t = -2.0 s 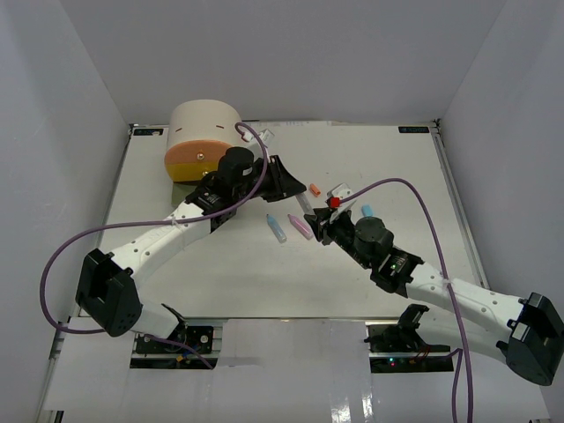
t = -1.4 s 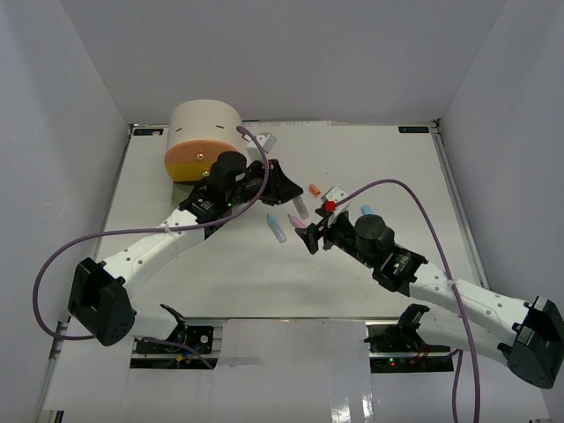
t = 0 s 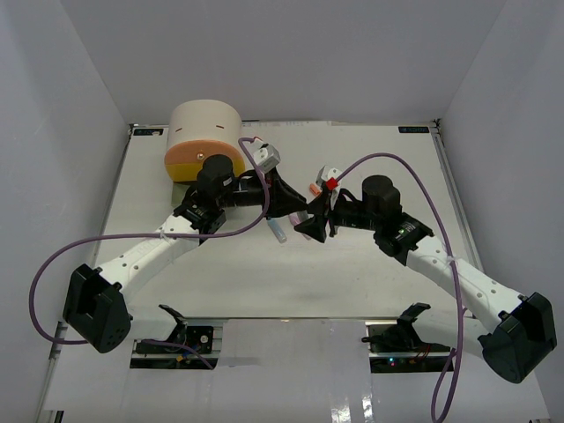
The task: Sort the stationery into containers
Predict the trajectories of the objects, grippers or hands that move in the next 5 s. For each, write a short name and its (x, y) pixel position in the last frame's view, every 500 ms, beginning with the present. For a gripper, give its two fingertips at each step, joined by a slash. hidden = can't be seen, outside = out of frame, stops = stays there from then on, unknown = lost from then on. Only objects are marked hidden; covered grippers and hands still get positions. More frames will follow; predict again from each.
orange highlighter body: (300, 210) (301, 211) (301, 212) (318, 207) (349, 203) (357, 212) (357, 218) (357, 219) (356, 219) (350, 224) (331, 228)
orange cap: (315, 189) (315, 189) (315, 189) (315, 189) (315, 189) (315, 189) (315, 189) (315, 190) (315, 191) (308, 201) (306, 186)
robot's left gripper: (307, 202)/(308, 205) (308, 206)/(309, 209) (308, 206)/(309, 210) (299, 186)/(311, 205) (299, 171)/(322, 168) (305, 183)/(321, 178) (303, 187)/(317, 183) (308, 188)/(318, 185) (312, 190)/(317, 189) (306, 199)/(310, 198) (304, 180)/(308, 180)
robot's right gripper: (294, 226)/(300, 210) (293, 225)/(297, 213) (294, 224)/(296, 219) (310, 217)/(313, 214) (343, 212)/(347, 211) (349, 220)/(353, 219) (348, 227)/(353, 226) (348, 227)/(352, 226) (347, 228)/(351, 227) (341, 234)/(345, 232) (321, 240)/(324, 237)

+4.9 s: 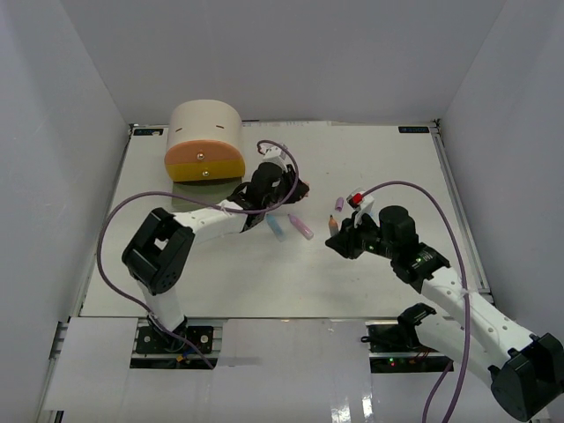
orange highlighter body: (334, 229) (313, 220) (307, 211) (305, 206) (303, 200) (302, 196) (302, 194) stops
orange cap: (306, 189) (304, 170) (306, 175) (304, 178) (303, 181) (300, 182) (300, 182) (302, 178) (300, 178) (299, 181) (298, 182)
robot's left gripper: (303, 188)/(307, 187) (303, 167)/(306, 169) (305, 171)/(307, 174) (302, 173)/(304, 176) (302, 177)/(304, 181) (300, 179)/(302, 184) (300, 180)/(301, 184) (299, 182)/(303, 199) (284, 167)/(295, 190) (294, 148)/(306, 171) (301, 156)/(308, 177)
robot's right gripper: (326, 241)/(329, 239) (305, 232)/(307, 229) (297, 222)/(298, 219) (294, 218)/(295, 214) (293, 213)/(294, 209) (292, 211)/(293, 207) (291, 210)/(291, 206) (291, 203)/(291, 198) (293, 204)/(293, 199) (292, 207)/(292, 202) (292, 208)/(292, 203)

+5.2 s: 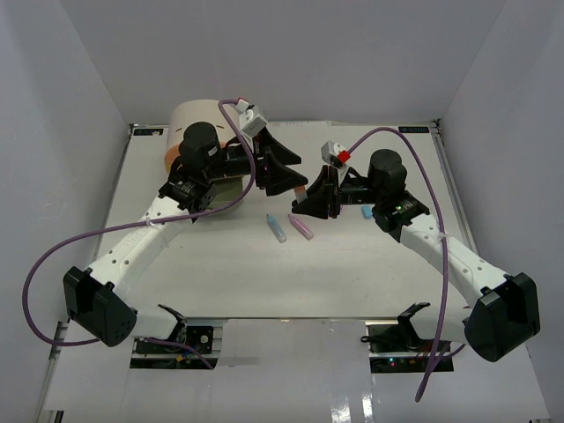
orange highlighter body: (300, 192) (300, 192) (300, 191) (299, 191) (298, 190) (299, 189) (299, 189) (301, 191) (301, 195) (255, 193) (229, 190)
robot's left gripper: (302, 160)/(308, 179) (310, 169)/(312, 179) (311, 177)/(312, 181) (310, 178)/(312, 182) (308, 177)/(310, 181) (308, 175)/(309, 180) (308, 172)/(310, 177) (313, 179)/(314, 183) (314, 179)/(315, 184) (254, 172)/(258, 172) (208, 175)/(212, 172)
robot's right gripper: (291, 208)/(292, 204) (291, 208)/(291, 203) (290, 208)/(290, 204) (290, 208)/(290, 204) (290, 206)/(289, 203) (289, 204)/(289, 200) (290, 203)/(290, 199) (293, 206)/(292, 200) (294, 217)/(295, 196) (306, 241)/(313, 219) (312, 247)/(321, 225)

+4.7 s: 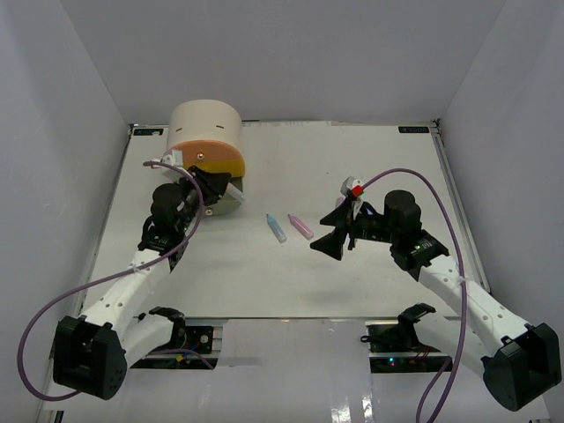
orange highlighter body: (233, 190) (226, 190) (213, 196) (207, 199) (206, 198) (206, 198) (206, 198) (206, 198) (206, 198) hidden hidden
blue highlighter body: (276, 228) (276, 228) (276, 228) (276, 228) (276, 228) (276, 228) (276, 228) (276, 230) (277, 226) (280, 188) (283, 187)
robot's left gripper: (225, 175)/(229, 173) (207, 175)/(210, 171) (202, 178)/(209, 170) (192, 182)/(208, 166) (181, 188)/(206, 176) (189, 214)/(214, 203) (193, 219)/(217, 209) (196, 220)/(220, 209) (213, 221)/(232, 209) (259, 204)/(274, 199) (279, 191)/(291, 189)
robot's right gripper: (310, 243)/(319, 221) (313, 248)/(322, 226) (314, 248)/(324, 227) (315, 246)/(330, 227) (287, 244)/(304, 227) (280, 245)/(293, 235) (277, 240)/(286, 232) (279, 238)/(285, 233) (283, 238)/(288, 234) (283, 202)/(289, 199) (287, 203)/(294, 200)

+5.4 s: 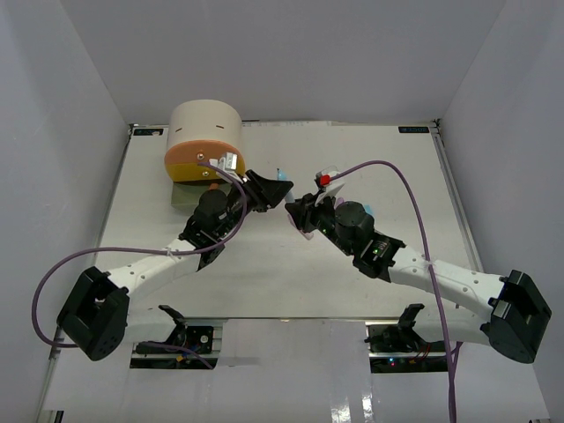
blue highlighter body: (285, 186) (285, 186) (285, 186) (278, 193) (270, 202) (263, 211) (258, 214) (254, 210) stops
robot's left gripper: (283, 184)/(292, 183) (290, 185)/(294, 185) (294, 187)/(296, 186) (294, 187)/(297, 187) (272, 187)/(274, 188) (270, 215)/(272, 217) (263, 216)/(266, 219) (260, 212)/(263, 215) stops
robot's right gripper: (287, 204)/(293, 201) (286, 204)/(293, 201) (286, 203)/(293, 200) (283, 211)/(301, 202) (319, 217)/(346, 210) (360, 209)/(388, 213) (354, 209)/(376, 207) (349, 215)/(366, 209) (324, 230)/(337, 217) (321, 239)/(336, 225) (335, 230)/(353, 222)

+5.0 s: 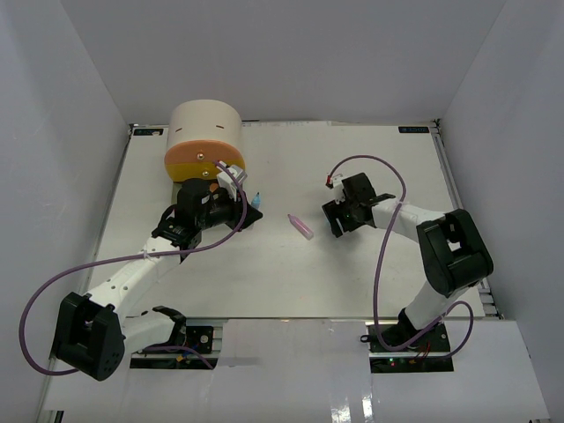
blue highlighter body: (254, 210) (254, 210) (254, 210) (254, 210) (254, 210) (254, 209) (258, 205) (262, 189) (259, 193) stops
blue cap: hidden hidden (335, 225) (335, 225) (335, 225) (333, 224) (327, 221) hidden (263, 157) (255, 165) (255, 167)
robot's left gripper: (259, 212)/(262, 214) (259, 212)/(262, 214) (259, 212)/(262, 214) (259, 212)/(262, 214) (259, 212)/(262, 214) (259, 212)/(262, 214) (265, 208)/(267, 210) (269, 188)/(272, 191) (267, 192)/(269, 195) stops
robot's right gripper: (334, 231)/(351, 222) (342, 227)/(360, 220) (346, 225)/(364, 219) (332, 214)/(350, 207) (327, 226)/(341, 221) (328, 225)/(336, 222) (316, 212)/(322, 210) (284, 148)/(292, 145) (253, 158)/(261, 155) (248, 163)/(257, 160) (249, 164)/(257, 161)

